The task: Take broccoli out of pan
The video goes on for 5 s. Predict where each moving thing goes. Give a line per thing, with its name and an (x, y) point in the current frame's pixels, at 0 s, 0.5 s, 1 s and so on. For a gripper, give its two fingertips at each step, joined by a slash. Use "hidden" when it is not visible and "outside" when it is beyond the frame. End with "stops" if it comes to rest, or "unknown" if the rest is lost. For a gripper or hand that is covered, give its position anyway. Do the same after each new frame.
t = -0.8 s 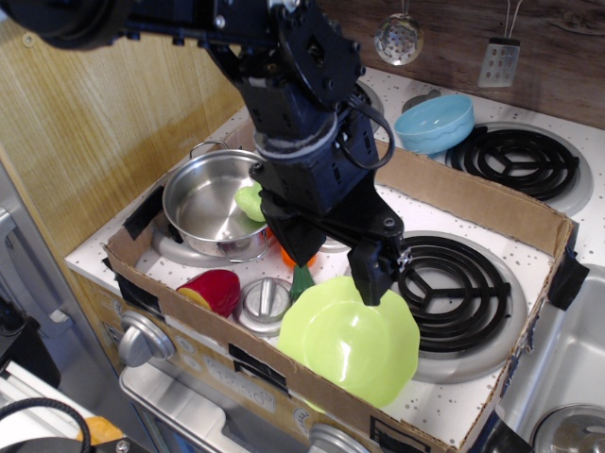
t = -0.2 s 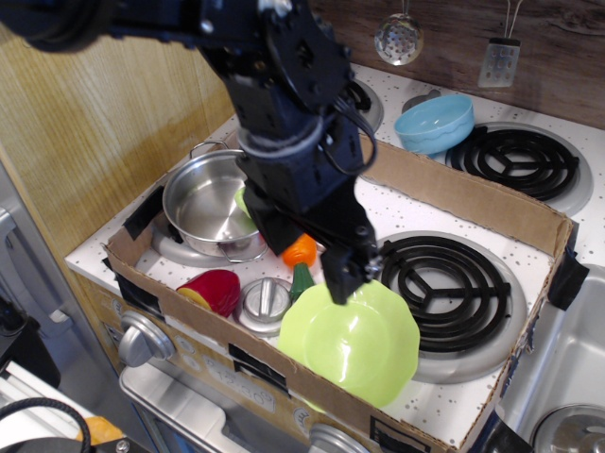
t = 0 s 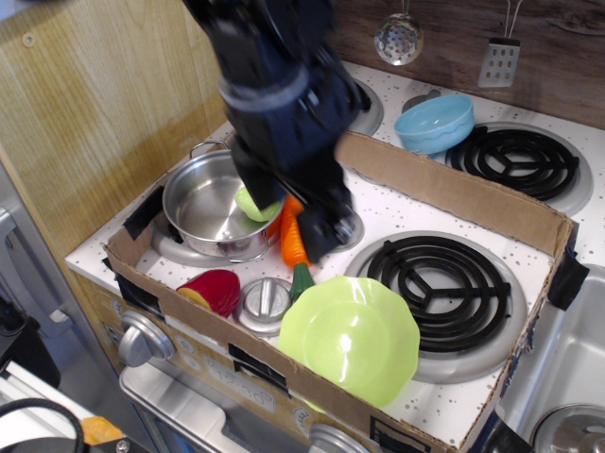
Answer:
green toy broccoli: (258, 199) (258, 199) (258, 199) (258, 199) (258, 199) (259, 200) (259, 198) (258, 191) (250, 159) (288, 172) (373, 245)
black robot gripper: (263, 208)/(316, 260) (223, 127)/(258, 168) (227, 126)/(253, 166) (237, 135)/(263, 176) (245, 162)/(268, 203) (250, 184)/(261, 220) (254, 182)/(255, 211) (255, 178)/(257, 197) (248, 146)/(252, 159) (284, 162)/(294, 171) (364, 238)/(382, 248)

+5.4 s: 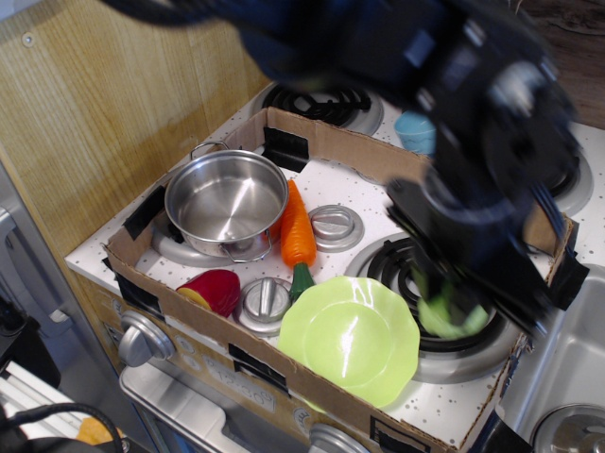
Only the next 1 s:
green toy broccoli: (451, 310) (457, 376) (448, 404)
black robot gripper: (438, 299)/(461, 316) (428, 329)/(477, 378) (406, 293)/(480, 366)

